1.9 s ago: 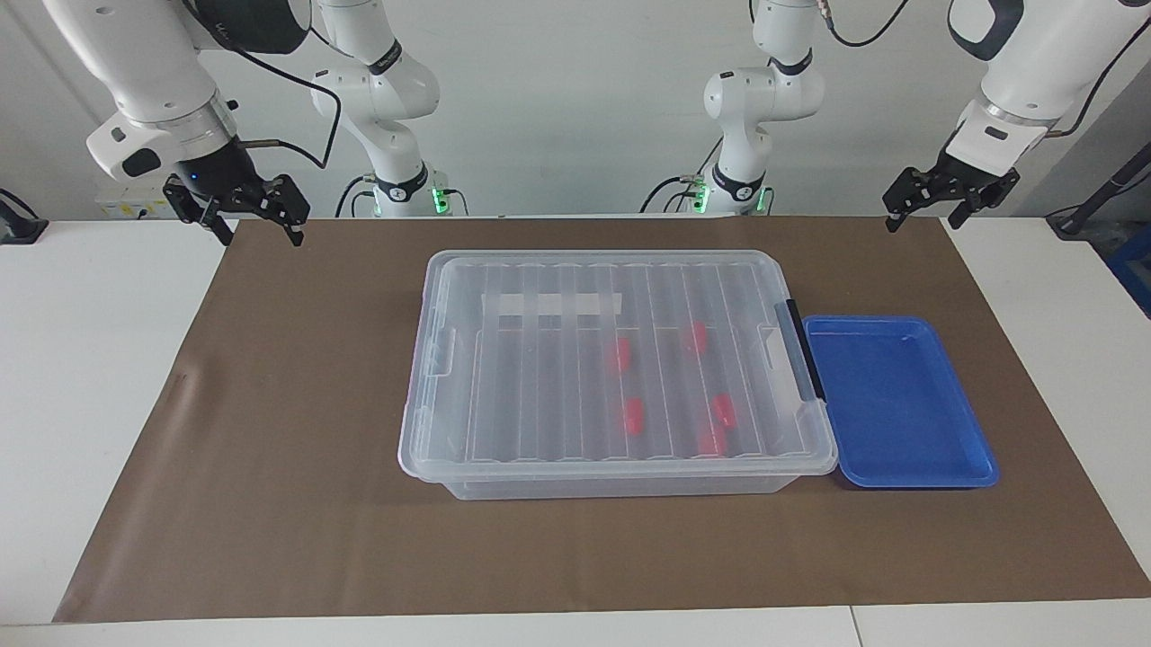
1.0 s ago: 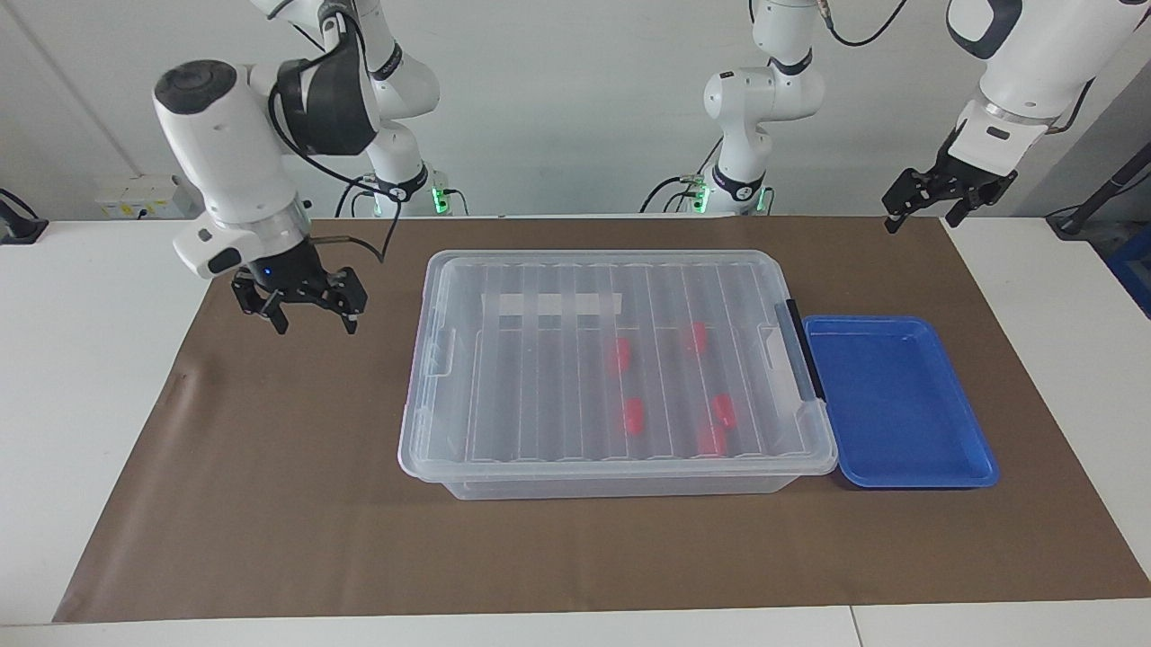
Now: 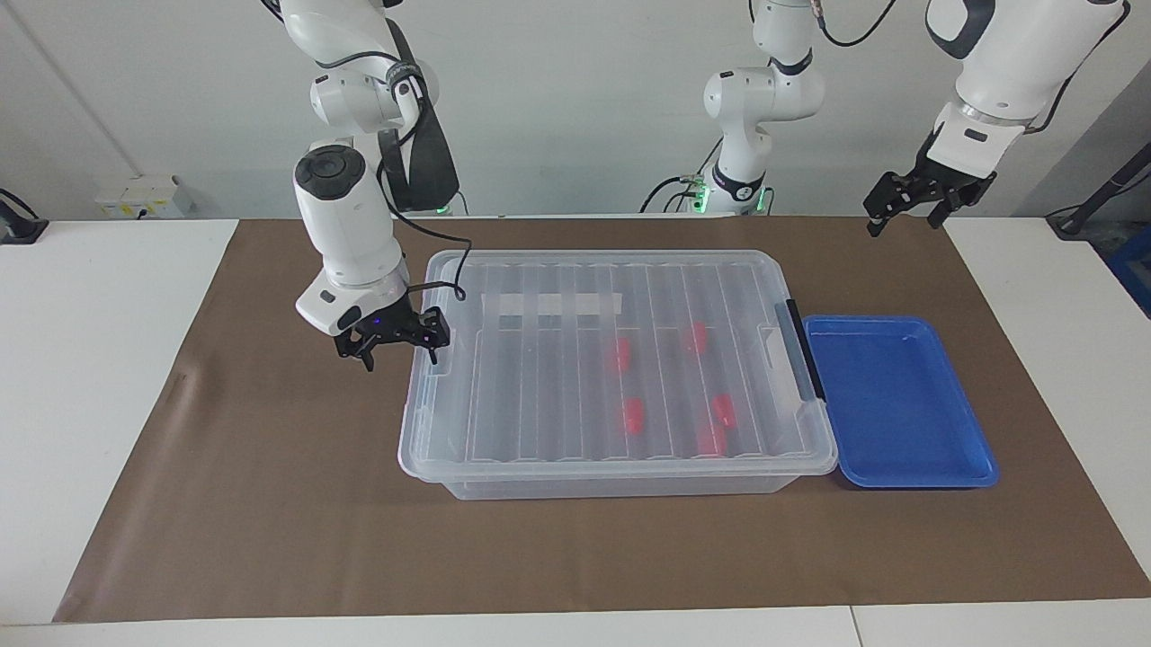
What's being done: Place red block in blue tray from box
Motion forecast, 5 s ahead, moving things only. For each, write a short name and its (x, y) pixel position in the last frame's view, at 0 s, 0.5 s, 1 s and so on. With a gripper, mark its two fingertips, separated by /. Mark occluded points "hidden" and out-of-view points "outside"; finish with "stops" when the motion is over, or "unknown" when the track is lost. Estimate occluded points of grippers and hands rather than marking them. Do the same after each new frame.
clear plastic box lid: (611, 361) (574, 361) (525, 361) (489, 361) (467, 361) stops
robot's left gripper: (877, 231)/(934, 223) (879, 231)/(935, 223) (875, 236)/(930, 226) (802, 259)/(853, 245) (720, 330)/(768, 316) (704, 361)/(751, 348) (713, 386)/(764, 378) (704, 400)/(753, 391) (698, 407)/(744, 399) (695, 413)/(742, 404) (698, 414)/(737, 407)
robot's right gripper: (373, 366)/(432, 360) (333, 372)/(393, 369) (280, 373)/(340, 375) (237, 368)/(297, 374) (220, 362)/(279, 371) (217, 353)/(278, 361) (201, 278)/(266, 286) (224, 259)/(287, 263) stops

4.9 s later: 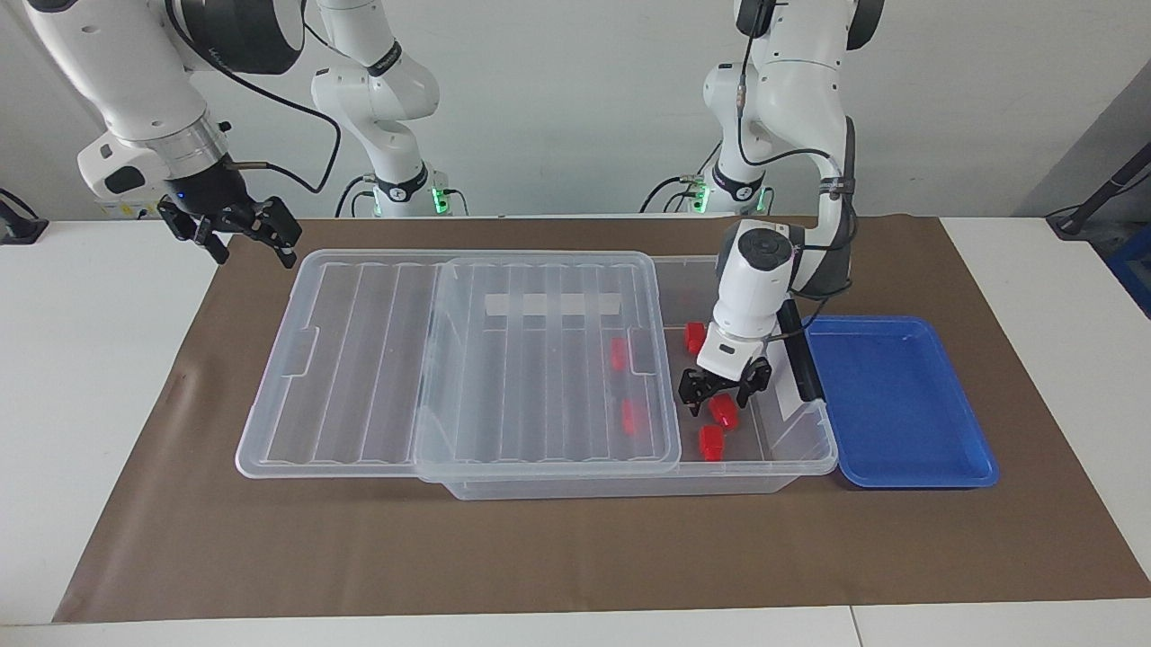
clear plastic box lid: (466, 361) (466, 361) (466, 361) (466, 361) (466, 361) (466, 361) (466, 361) (470, 361) (496, 361) (544, 361) (580, 361)
red block: (723, 412) (719, 413) (713, 409) (720, 385) (739, 351) (824, 314) (905, 316) (921, 346) (890, 371) (878, 381) (876, 380)
robot's left gripper: (696, 413)/(740, 405) (708, 415)/(725, 411) (705, 411)/(721, 407) (705, 387)/(722, 382) (719, 362)/(737, 356) (785, 307)/(805, 300) (932, 295)/(954, 292) (908, 345)/(928, 344) (876, 373)/(893, 372) (867, 381)/(889, 378) (884, 355)/(934, 348)
robot's right gripper: (226, 259)/(289, 263) (226, 259)/(288, 263) (226, 259)/(289, 264) (227, 260)/(289, 264) (235, 266)/(284, 270) (237, 287)/(240, 287) (226, 348)/(227, 348) (258, 370)/(259, 370) (295, 375)/(295, 374) (345, 375)/(345, 375) (387, 374)/(387, 374)

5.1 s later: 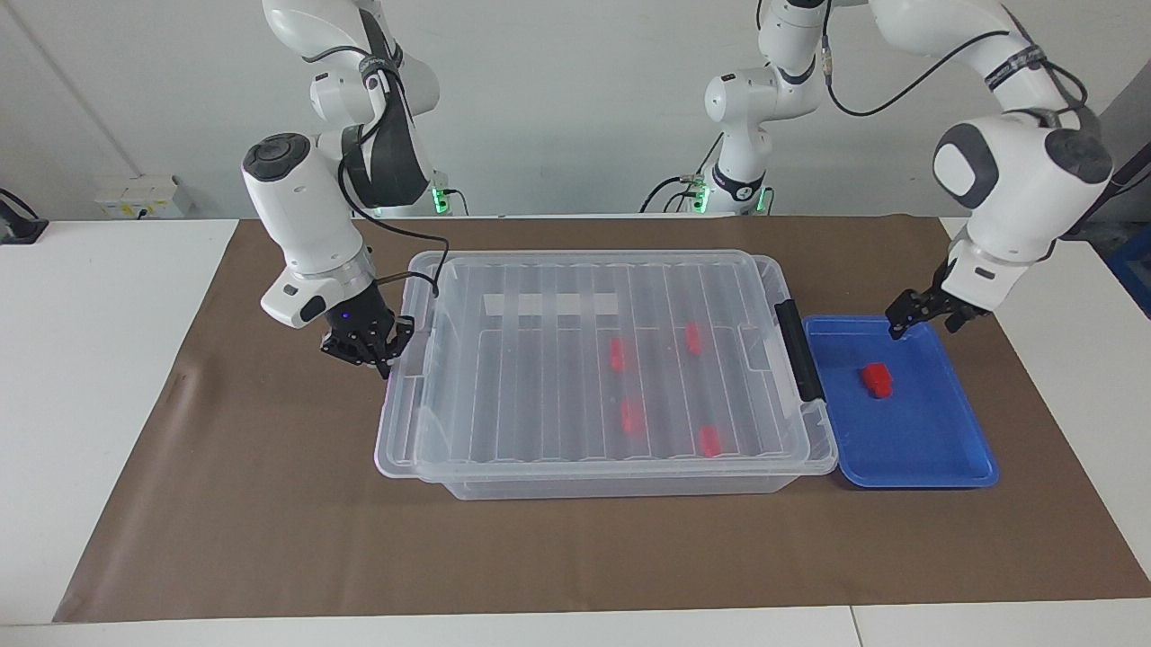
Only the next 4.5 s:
robot's left gripper: (899, 333)/(952, 326) (912, 252)/(968, 245) (859, 236)/(916, 230) (858, 234)/(915, 228) (858, 233)/(915, 227) (861, 231)/(918, 225) (864, 229)/(921, 223) (871, 234)/(928, 227) (877, 241)/(935, 234) (882, 243)/(940, 235)
robot's right gripper: (388, 375)/(388, 374) (390, 374)/(391, 374) (394, 374)/(395, 374) (403, 374)/(403, 374) (356, 372)/(356, 372) (286, 309)/(300, 309) (240, 256)/(302, 261) stops

